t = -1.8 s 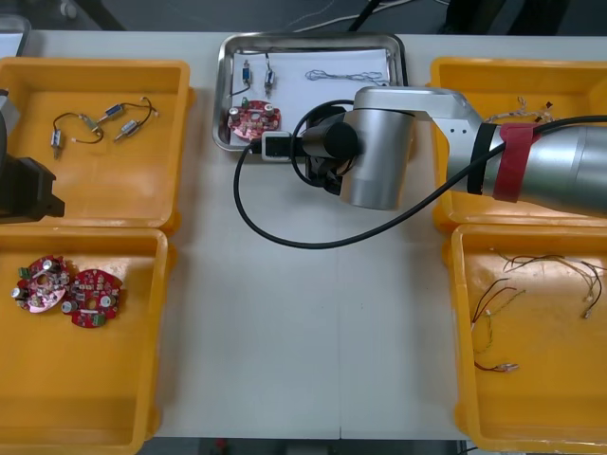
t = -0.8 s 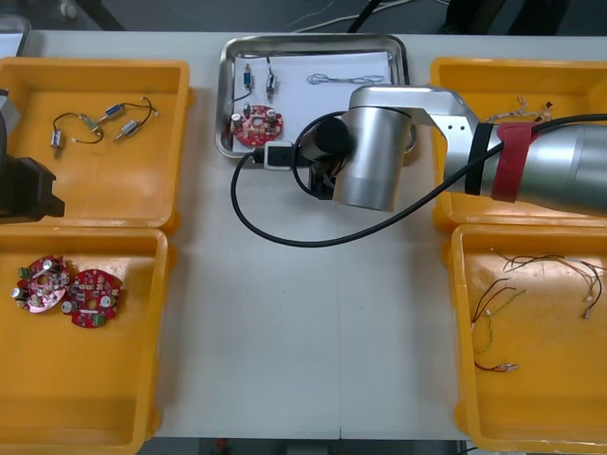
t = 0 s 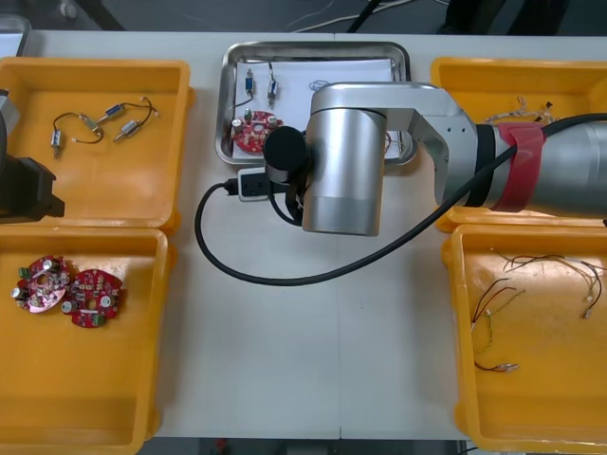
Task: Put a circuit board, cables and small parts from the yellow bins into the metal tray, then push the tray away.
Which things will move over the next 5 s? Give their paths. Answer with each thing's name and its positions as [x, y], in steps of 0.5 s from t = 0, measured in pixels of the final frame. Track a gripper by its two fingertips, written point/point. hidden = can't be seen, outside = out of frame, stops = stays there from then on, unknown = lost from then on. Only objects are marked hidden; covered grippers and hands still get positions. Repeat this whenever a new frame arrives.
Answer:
robot's right gripper: [309, 206]/[308, 175] [326, 207]/[332, 174] [359, 188]/[378, 159] [442, 190]/[472, 170] [510, 192]/[549, 185] [567, 211]/[605, 215] [588, 245]/outside [605, 265]/outside outside [591, 261]/outside [591, 260]/outside

